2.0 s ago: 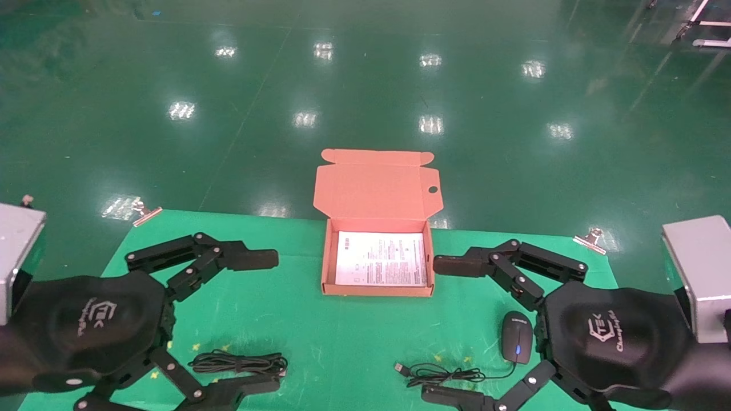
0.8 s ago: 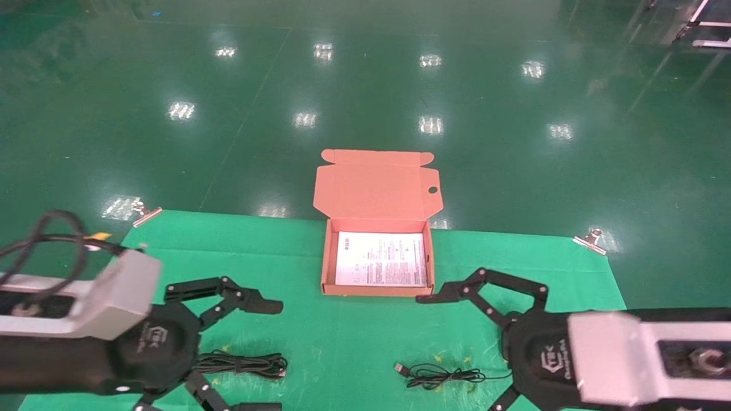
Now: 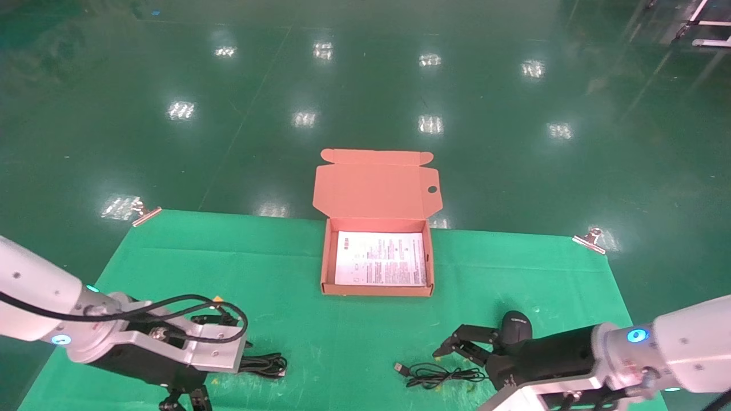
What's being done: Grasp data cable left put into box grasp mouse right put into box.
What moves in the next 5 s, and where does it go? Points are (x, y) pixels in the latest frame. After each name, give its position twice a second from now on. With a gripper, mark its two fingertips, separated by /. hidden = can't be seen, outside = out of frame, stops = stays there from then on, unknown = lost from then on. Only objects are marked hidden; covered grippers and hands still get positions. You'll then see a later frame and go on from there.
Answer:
black bundled data cable: (240, 364) (240, 364) (240, 364) (240, 364) (240, 364) (241, 364) (244, 363) (244, 362) (228, 296) (248, 238) (267, 180)
black wired mouse: (516, 338) (516, 338) (516, 338) (516, 338) (516, 338) (516, 338) (516, 338) (516, 338) (521, 284) (460, 230) (399, 176)
robot's left gripper: outside/(241, 357) (218, 399)/(233, 348) (228, 403)/(236, 355) (229, 398)/(231, 353) (220, 395)/(223, 353) (223, 392)/(225, 357) (227, 383)/(228, 367) (222, 364)/(223, 359) (219, 290)/(220, 285) (243, 241)/(243, 236) (260, 189)/(260, 184)
robot's right gripper: outside/(445, 368) outside/(455, 368) outside/(454, 365) (469, 400)/(452, 355) (468, 395)/(452, 352) (465, 392)/(452, 356) (460, 383)/(453, 365) (469, 344)/(468, 340) (485, 224)/(485, 221) (445, 157)/(446, 153) (397, 110)/(397, 107)

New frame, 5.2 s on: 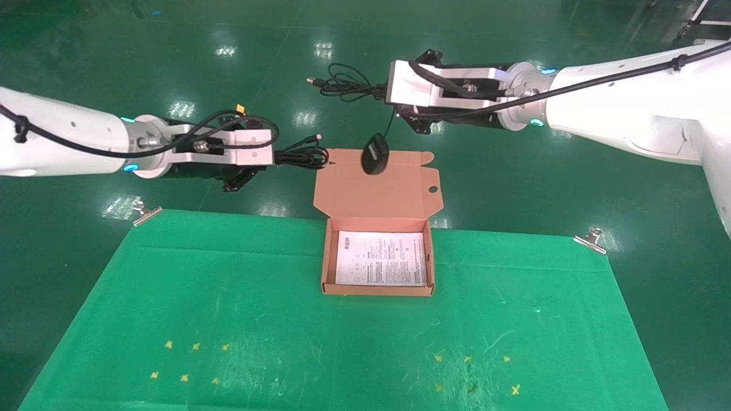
black bundled data cable: (275, 156) (260, 178) (237, 198) (221, 206) (217, 207) (217, 207) (237, 213) (291, 230) (332, 240) (345, 244) (359, 248)
black wired mouse: (375, 154) (371, 184) (378, 221) (364, 250) (364, 266) (365, 272) stops
robot's left gripper: (262, 173)/(262, 167) (254, 184)/(254, 179) (227, 209)/(227, 204) (206, 219)/(206, 214) (205, 220)/(205, 215) (205, 220)/(205, 215) (219, 224)/(219, 219) (276, 238)/(276, 233) (324, 244)/(325, 240) (348, 251)/(348, 247) (351, 251)/(352, 245)
robot's right gripper: (385, 100)/(385, 96) (379, 125)/(380, 121) (362, 166)/(363, 163) (351, 196)/(352, 193) (375, 226)/(375, 223) (378, 245)/(379, 243) (381, 250)/(382, 247) (412, 242)/(416, 230) (461, 225)/(472, 198) (480, 219)/(498, 181) (483, 219)/(501, 178)

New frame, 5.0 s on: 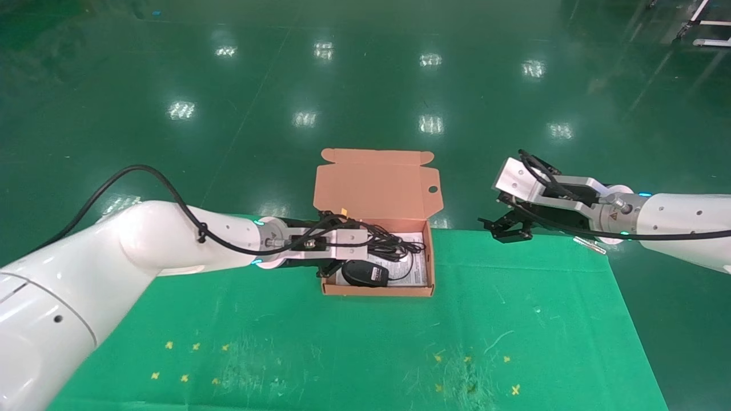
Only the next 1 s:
black bundled data cable: (359, 248) (354, 253) (348, 259)
robot's left gripper: (351, 251)/(352, 245) (349, 245)/(350, 230) (333, 186)/(331, 153)
robot's right gripper: (483, 219)/(501, 178) (484, 210)/(503, 169) (491, 166)/(514, 121)

